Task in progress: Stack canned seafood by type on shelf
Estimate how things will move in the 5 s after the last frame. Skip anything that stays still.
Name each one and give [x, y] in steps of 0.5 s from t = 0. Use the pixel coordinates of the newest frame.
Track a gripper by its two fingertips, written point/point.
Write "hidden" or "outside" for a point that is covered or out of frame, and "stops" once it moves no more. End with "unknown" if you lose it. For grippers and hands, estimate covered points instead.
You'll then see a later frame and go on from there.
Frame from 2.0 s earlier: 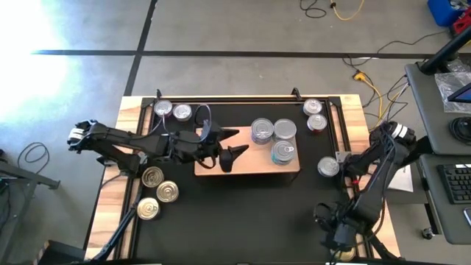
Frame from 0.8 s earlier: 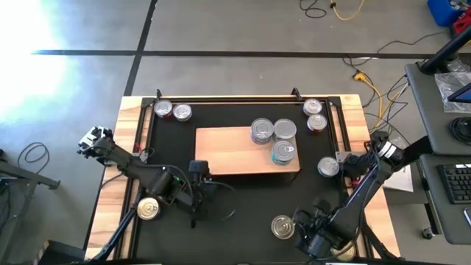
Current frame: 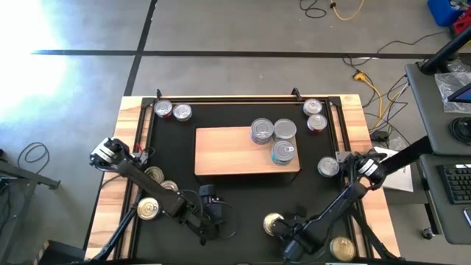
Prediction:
gold-lidded can: [274, 224] [269, 223] [264, 224] [267, 224] [269, 224] [267, 226] [260, 222] [250, 214] [237, 198] [221, 170] [219, 161]
left gripper: [219, 207]/[212, 225] [233, 213]/[225, 233] [248, 215]/[238, 237] [258, 215]/[249, 237] [268, 216]/[259, 237] [272, 217]/[262, 238] [267, 213]/[257, 233] [257, 205]/[248, 225] [244, 189]/[236, 210] [227, 161]/[220, 182] [224, 151]/[218, 172]
right gripper: [274, 233]/[280, 216] [275, 234]/[280, 216] [266, 234]/[271, 215] [264, 234]/[269, 215] [262, 235]/[268, 214] [265, 235]/[269, 214] [270, 230]/[273, 208] [277, 220]/[279, 199] [274, 209]/[274, 190] [257, 199]/[253, 184] [236, 178]/[234, 162]

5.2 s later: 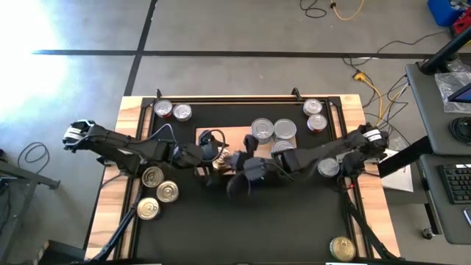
gold-lidded can: [220, 159] [223, 152] [224, 148] [224, 147] [225, 147] [226, 148] [226, 148] [229, 147] [232, 145] [235, 143] [238, 138]
left gripper: [224, 149]/[219, 169] [227, 142]/[223, 162] [227, 137]/[224, 159] [215, 128]/[216, 150] [207, 123]/[212, 144] [207, 122]/[213, 143] [207, 120]/[214, 143] [203, 115]/[209, 138] [201, 112]/[207, 135] [202, 113]/[208, 135] [192, 111]/[192, 137]
right gripper: [227, 168]/[226, 152] [225, 160]/[225, 142] [224, 157]/[224, 138] [226, 158]/[225, 137] [227, 158]/[226, 137] [226, 158]/[226, 137] [226, 158]/[227, 138] [229, 157]/[228, 137] [232, 155]/[231, 135] [235, 153]/[234, 132] [238, 148]/[236, 127]

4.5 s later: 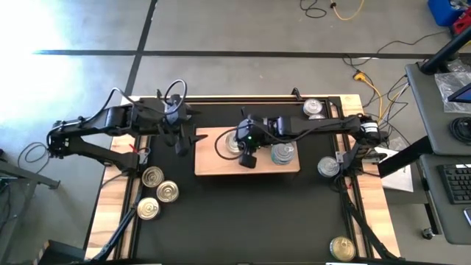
gold-lidded can: [235, 143] [238, 138] [239, 134] stops
gold-lidded can: [168, 191] [168, 191] [168, 191] [168, 191] [168, 191] [168, 191] hidden hidden [187, 195] [188, 195] [192, 197]
left gripper: [202, 113]/[208, 135] [192, 111]/[192, 137] [183, 110]/[180, 136] [176, 117]/[177, 140] [177, 161]/[170, 181] [177, 185]/[162, 201] [178, 186]/[162, 202] [182, 185]/[167, 201] [193, 187]/[177, 204] [199, 189]/[183, 205] [202, 190]/[187, 207]
right gripper: [235, 153]/[234, 132] [238, 148]/[236, 127] [239, 145]/[237, 124] [241, 144]/[239, 122] [246, 144]/[244, 125] [251, 153]/[250, 135] [270, 175]/[269, 155] [288, 193]/[285, 172] [300, 201]/[293, 181] [306, 206]/[298, 187] [309, 215]/[301, 198]

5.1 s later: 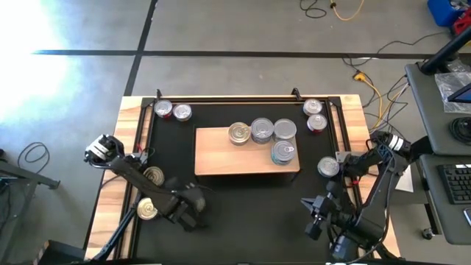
gold-lidded can: [193, 197] [219, 219] [220, 227] [219, 228] [219, 228] [219, 228] [219, 228] [218, 229] [216, 229] stops
left gripper: [202, 191]/[188, 208] [228, 211]/[215, 229] [228, 219]/[216, 238] [215, 217]/[205, 238] [197, 219]/[189, 241] [193, 219]/[186, 241] [194, 217]/[188, 239] [200, 217]/[194, 239] [206, 218]/[200, 240] [213, 218]/[207, 241] [214, 217]/[208, 239]
right gripper: [309, 217]/[301, 200] [308, 217]/[300, 200] [299, 233]/[293, 215] [282, 228]/[281, 211] [265, 228]/[267, 209] [256, 226]/[259, 207] [238, 229]/[240, 210] [229, 232]/[230, 212] [222, 234]/[222, 214] [215, 237]/[215, 215] [215, 235]/[214, 213]

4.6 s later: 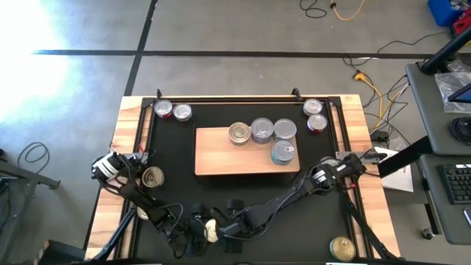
gold-lidded can: [213, 230] [212, 228] [211, 226] [210, 225] [213, 200] [218, 171] [230, 129] [235, 129] [238, 129] stops
left gripper: [214, 219]/[208, 241] [214, 217]/[208, 239] [214, 215]/[207, 237] [213, 213]/[207, 236] [216, 189]/[211, 211] [221, 160]/[218, 182] [233, 119]/[231, 141] [238, 119]/[236, 140] [241, 119]/[239, 140] [241, 119]/[239, 140] [242, 122]/[237, 143]
right gripper: [214, 237]/[213, 216] [215, 235]/[214, 213] [216, 232]/[215, 210] [216, 230]/[216, 207] [230, 207]/[230, 186] [245, 184]/[245, 165] [255, 158]/[256, 140] [244, 145]/[244, 125] [239, 139]/[237, 119] [245, 140]/[243, 120] [244, 138]/[242, 119]

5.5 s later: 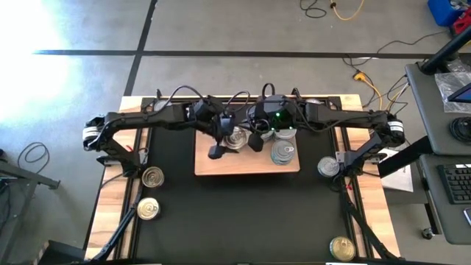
right gripper: [249, 139]/[247, 120] [246, 141]/[244, 122] [244, 143]/[242, 123] [242, 143]/[240, 123] [239, 144]/[238, 124] [239, 144]/[237, 124] [239, 144]/[237, 124] [239, 144]/[238, 124] [235, 143]/[234, 123] stops

